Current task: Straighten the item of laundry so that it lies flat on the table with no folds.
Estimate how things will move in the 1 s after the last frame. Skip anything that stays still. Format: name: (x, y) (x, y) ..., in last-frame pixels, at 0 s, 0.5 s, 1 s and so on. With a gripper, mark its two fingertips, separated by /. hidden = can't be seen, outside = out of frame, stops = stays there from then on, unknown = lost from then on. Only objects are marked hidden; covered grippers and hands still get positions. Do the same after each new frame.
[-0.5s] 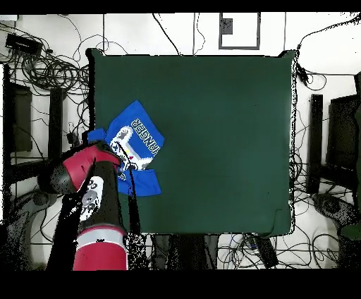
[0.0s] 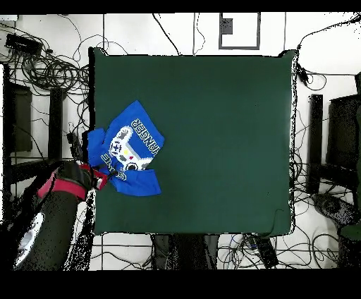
gripper: (105, 165)/(114, 170) (105, 152)/(114, 158) (115, 141)/(123, 147)

